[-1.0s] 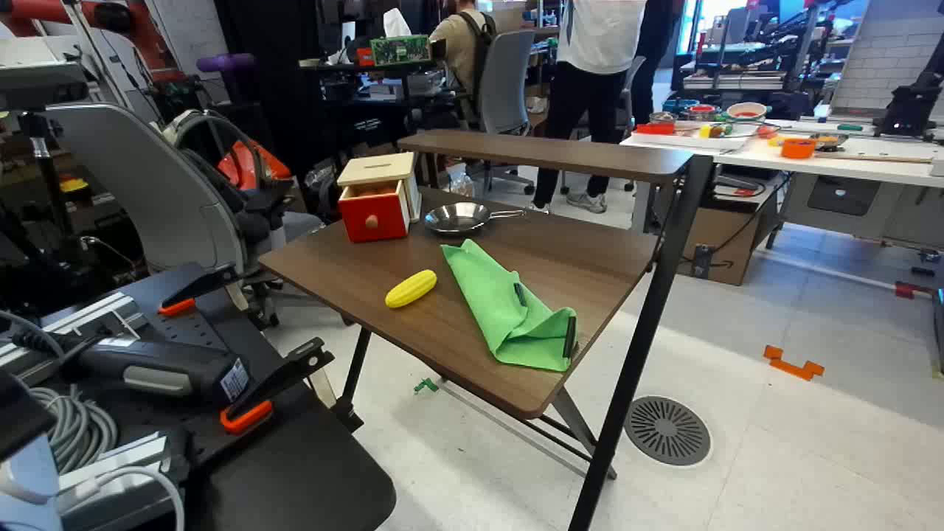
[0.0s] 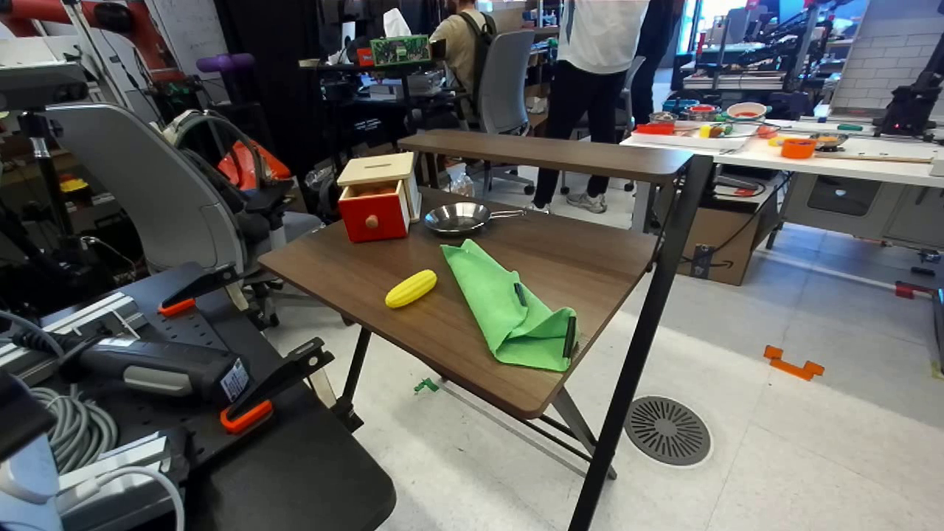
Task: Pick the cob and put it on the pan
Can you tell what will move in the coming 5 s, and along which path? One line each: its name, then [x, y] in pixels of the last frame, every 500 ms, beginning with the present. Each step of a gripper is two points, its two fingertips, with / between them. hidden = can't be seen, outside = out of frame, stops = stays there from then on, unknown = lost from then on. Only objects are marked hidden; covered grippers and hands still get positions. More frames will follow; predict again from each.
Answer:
yellow corn cob: [410, 288] [410, 288] [410, 288] [410, 288] [410, 288] [410, 288] [410, 288] [413, 278] [417, 263] [430, 222] [441, 195]
gripper: outside [311, 1]/[282, 10] [360, 69]/[331, 68] [394, 145]/[367, 137] [395, 231]/[370, 215] [404, 270]/[379, 252] [416, 288]/[390, 268] [418, 294]/[403, 282] [420, 284]/[413, 278] [437, 222]/[430, 219] [447, 190]/[440, 187]

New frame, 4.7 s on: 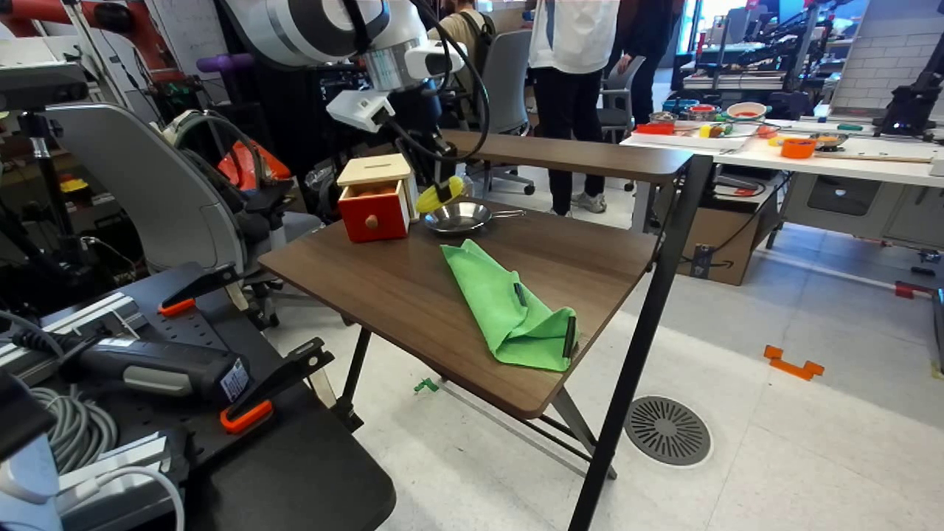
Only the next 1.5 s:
yellow corn cob: [440, 195] [443, 196] [448, 202] [454, 213]
gripper: [445, 201]/[438, 197] [447, 191]/[440, 188] [454, 206]/[447, 203] [460, 217]/[453, 213]

